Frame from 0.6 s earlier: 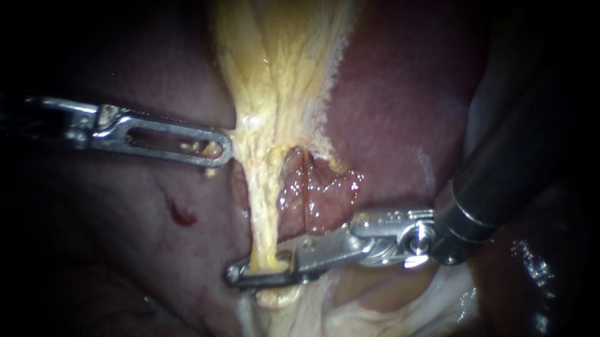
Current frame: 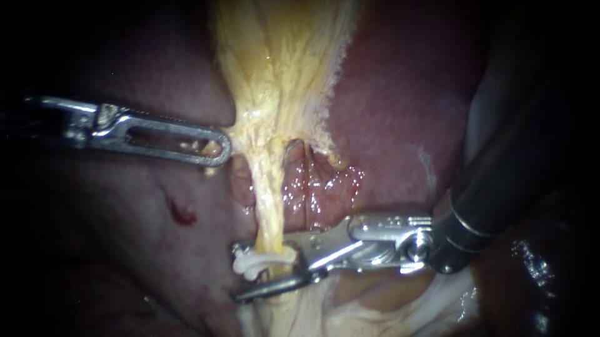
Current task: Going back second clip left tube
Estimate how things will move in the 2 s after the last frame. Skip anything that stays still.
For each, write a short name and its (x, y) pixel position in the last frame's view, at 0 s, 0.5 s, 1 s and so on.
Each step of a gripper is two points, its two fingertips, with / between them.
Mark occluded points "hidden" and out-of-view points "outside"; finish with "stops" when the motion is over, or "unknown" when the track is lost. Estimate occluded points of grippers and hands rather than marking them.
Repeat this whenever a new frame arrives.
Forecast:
white surgical clip: (263, 259) (264, 238) (265, 238) (265, 238) (274, 236)
white surgical clip: (264, 268) (266, 251) (267, 251) (268, 251) (275, 251)
yellowish tube (cystic duct): (269, 211) (272, 205) (273, 205) (273, 205) (285, 205)
left gripper: (231, 147)/(228, 153) (231, 147)/(228, 153) (230, 146)/(227, 152) (231, 145)/(228, 151) (271, 161)/(268, 167)
right gripper: (234, 249)/(233, 298) (243, 213)/(243, 266) (292, 198)/(297, 255) (343, 168)/(349, 228) (346, 168)/(352, 228)

